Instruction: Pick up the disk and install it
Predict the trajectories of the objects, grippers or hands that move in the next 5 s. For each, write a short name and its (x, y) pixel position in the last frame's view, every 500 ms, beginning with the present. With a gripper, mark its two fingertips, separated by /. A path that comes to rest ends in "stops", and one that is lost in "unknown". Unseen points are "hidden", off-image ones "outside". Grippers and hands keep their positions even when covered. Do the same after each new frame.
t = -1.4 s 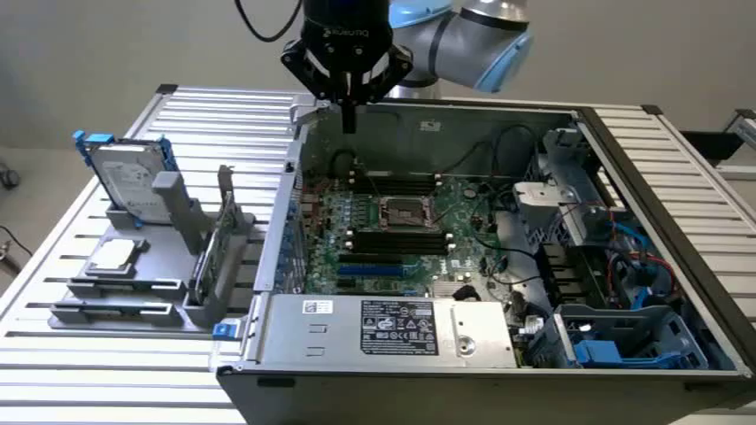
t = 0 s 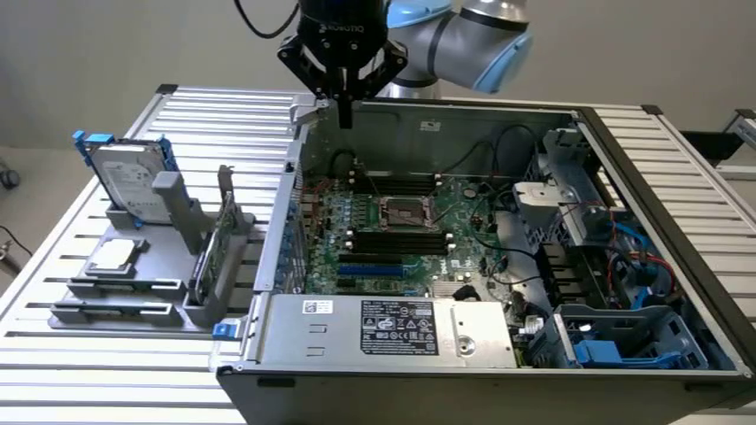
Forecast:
gripper: (350, 132)/(349, 132) (340, 122)/(340, 122) (326, 114)/(326, 114) (308, 110)/(308, 110) (291, 107)/(290, 107) (273, 104)/(273, 104) (257, 101)/(256, 101) (240, 98)/(239, 98) (223, 95)/(222, 95) (206, 93)/(205, 93) (188, 92)/(188, 92)

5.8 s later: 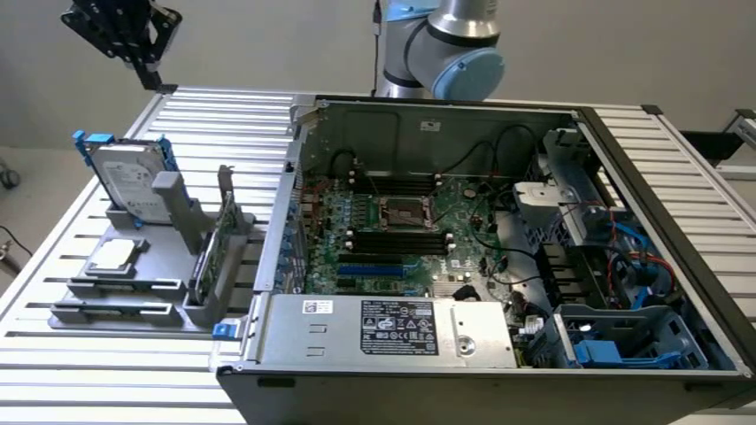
gripper: (160, 91)/(159, 91) (142, 91)/(141, 91) (123, 92)/(123, 92) (105, 94)/(105, 94) (96, 96)/(95, 96) (93, 98)/(93, 98) (92, 99)/(92, 99) (91, 101)/(91, 101) (91, 104)/(91, 104) stops

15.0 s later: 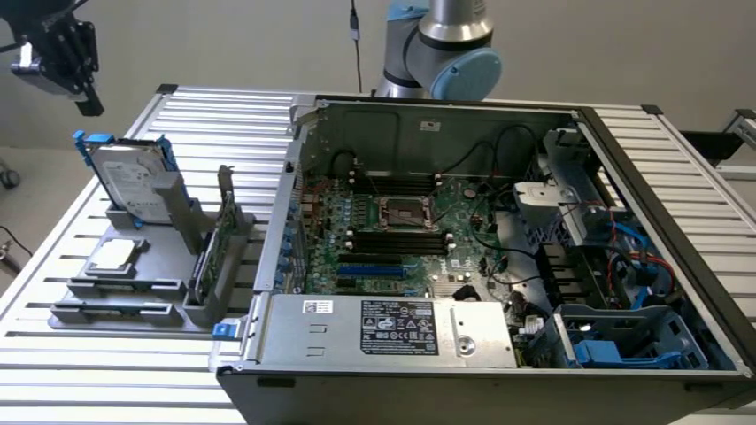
gripper: (98, 118)/(98, 119) (98, 115)/(92, 124) (99, 119)/(87, 136) (99, 129)/(86, 147) (105, 134)/(94, 153) (109, 136)/(98, 155) (110, 135)/(99, 154) (112, 137)/(100, 156) (113, 140)/(101, 159) (114, 143)/(102, 162) (116, 147)/(103, 166)

